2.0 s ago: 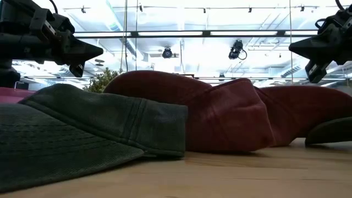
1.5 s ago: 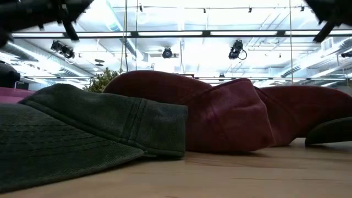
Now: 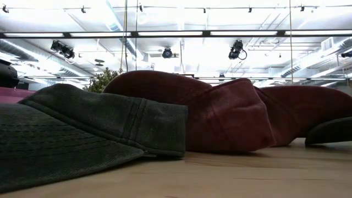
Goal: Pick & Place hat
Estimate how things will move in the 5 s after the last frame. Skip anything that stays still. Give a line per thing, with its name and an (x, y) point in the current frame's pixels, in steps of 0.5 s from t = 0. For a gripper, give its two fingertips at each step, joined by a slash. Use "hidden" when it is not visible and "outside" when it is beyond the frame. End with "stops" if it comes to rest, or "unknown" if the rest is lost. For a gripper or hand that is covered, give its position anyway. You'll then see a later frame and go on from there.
dark green cap: (337, 130) (337, 130) (337, 130) (337, 130) (337, 130) (337, 131) (342, 132) (339, 92) (324, 43) (248, 15) (188, 10)
maroon cap: (289, 114) (289, 114) (289, 114) (289, 114) (289, 114) (289, 115) (291, 116) (278, 105) (258, 112) (273, 116) (283, 117)
robot's right gripper: outside outside (341, 41)/(339, 54) outside (347, 113)/(347, 115) (343, 123)/(341, 127) outside outside (323, 22)/(323, 22) outside outside

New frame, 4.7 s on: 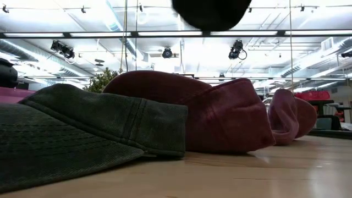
dark green cap: (212, 7) (172, 12) (164, 9) (159, 10) (152, 14) (157, 14) (158, 12) (159, 6) (191, 26) (232, 54) (233, 72)
robot's right gripper: outside outside outside outside outside outside outside outside (222, 6)/(222, 6) (241, 29)/(242, 29) (237, 68)/(237, 68)

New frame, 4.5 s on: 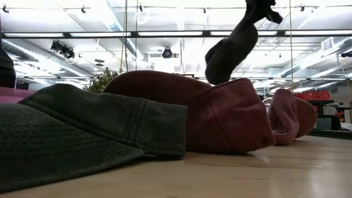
dark green cap: (232, 54) (233, 72) (235, 89) (235, 99) (231, 97) (225, 100) (219, 107) (217, 106) (218, 106) (220, 108) hidden
maroon cap: (283, 117) (287, 117) (290, 116) stops
robot's right gripper: (241, 29)/(242, 29) (237, 68)/(237, 68) (238, 73)/(238, 73) (241, 74)/(241, 74) (238, 62)/(238, 62) (228, 77)/(228, 77) (220, 86)/(221, 87) (203, 72)/(213, 83) (201, 72)/(212, 82) (212, 69)/(223, 77) (224, 39)/(233, 49)

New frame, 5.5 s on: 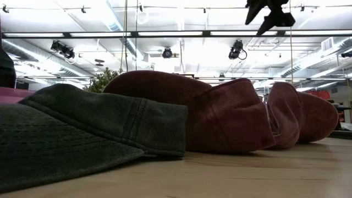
maroon cap: (293, 116) (293, 116) (293, 116) (294, 118) (290, 102) (273, 55) (257, 13) (249, 2) (195, 1) (203, 1) (203, 1)
robot's right gripper: (246, 25)/(256, 36) (278, 35)/(284, 49) (322, 53)/(312, 66) (327, 108)/(310, 110) (315, 125)/(313, 126) (306, 40)/(306, 41) outside outside outside outside outside

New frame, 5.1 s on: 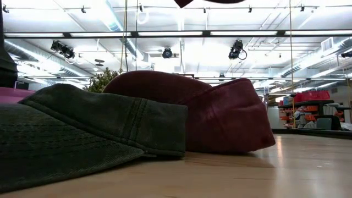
maroon cap: (203, 1) (205, 1) (185, 7) (150, 17) (123, 29) (108, 43) (93, 58) (78, 71) (67, 81) (69, 86) (81, 91)
robot's left gripper: outside outside outside outside outside (98, 9)/(94, 9) (88, 21)/(85, 21) (68, 42)/(64, 40) (69, 66)/(65, 64) (59, 62)/(54, 61) (91, 73)/(87, 72)
robot's right gripper: outside outside outside outside/(267, 10) outside/(264, 12) (258, 1)/(259, 12) (251, 5)/(254, 16) (244, 13)/(247, 23) stops

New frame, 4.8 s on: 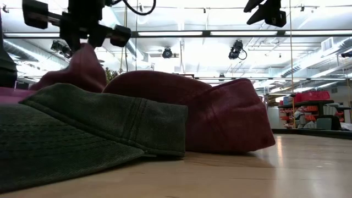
maroon cap: (74, 88) (90, 95) (106, 102) (113, 105) stops
robot's left gripper: (84, 65)/(80, 65) (94, 82)/(89, 81) (118, 70)/(102, 67) (143, 17)/(131, 5) outside outside outside (149, 5)/outside (128, 7)/outside outside outside
robot's right gripper: (243, 13)/(246, 24) (244, 10)/(247, 22) (245, 8)/(248, 23) (253, 28)/(258, 44) (248, 27)/(251, 43) (256, 19)/(254, 37) (259, 25)/(251, 40) (274, 28)/(270, 50) (253, 19)/(258, 46) (230, 60)/(236, 81) (216, 98)/(225, 112)

